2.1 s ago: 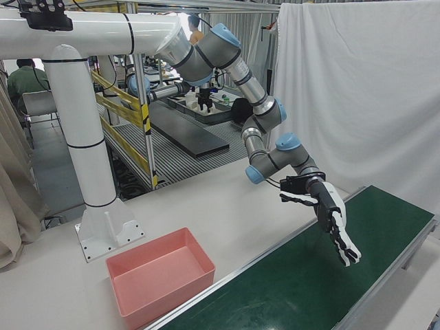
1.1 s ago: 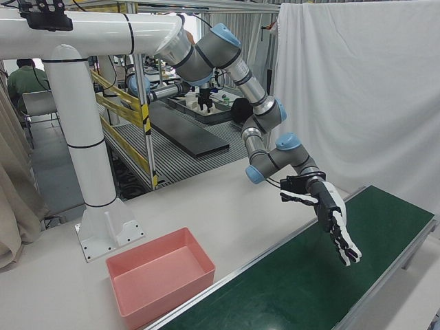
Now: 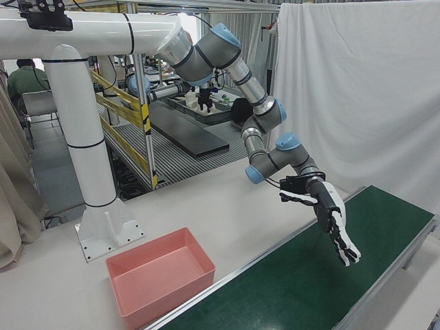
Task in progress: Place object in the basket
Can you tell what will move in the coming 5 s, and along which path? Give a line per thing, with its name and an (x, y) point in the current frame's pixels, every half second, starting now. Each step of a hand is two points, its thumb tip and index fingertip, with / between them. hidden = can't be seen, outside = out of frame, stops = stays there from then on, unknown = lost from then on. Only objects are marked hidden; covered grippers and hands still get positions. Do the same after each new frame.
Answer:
clear plastic bottle with red cap: hidden hidden hidden hidden hidden hidden hidden (176, 329) (190, 329) (206, 329) (222, 329)
five-fingered robot hand: (280, 195)/(356, 261) (280, 195)/(356, 262) (280, 195)/(355, 262) (280, 195)/(356, 261) (280, 195)/(356, 260) (280, 195)/(357, 260) (280, 195)/(357, 260) (281, 196)/(357, 262) (275, 197)/(354, 262) (268, 198)/(349, 262) (261, 199)/(345, 261)

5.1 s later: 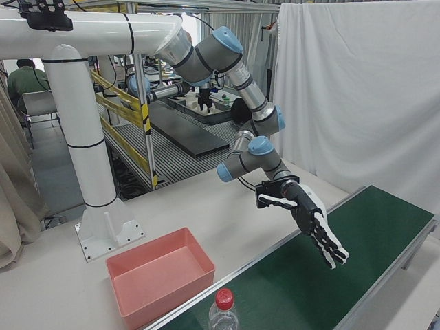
clear plastic bottle with red cap: (224, 329) (236, 320) (248, 310) (259, 303) (269, 295) (277, 289) (283, 283) (292, 265) (255, 247) (210, 229) (187, 219)
five-fingered robot hand: (260, 199)/(344, 261) (259, 215)/(344, 280) (257, 226)/(341, 296) (253, 230)/(336, 304) (248, 233)/(330, 312) (246, 237)/(329, 319) (248, 242)/(329, 322) (270, 257)/(297, 271) (237, 242)/(251, 246) (193, 221)/(202, 227) (170, 202)/(174, 220)

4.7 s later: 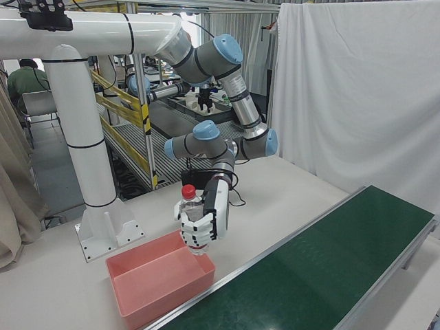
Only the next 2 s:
clear plastic bottle with red cap: (194, 222) (183, 217) (172, 213) (167, 227) (168, 258)
five-fingered robot hand: (177, 213)/(184, 219) (166, 195)/(168, 220) (156, 177)/(152, 220) (154, 168)/(145, 222) (158, 167)/(144, 225)

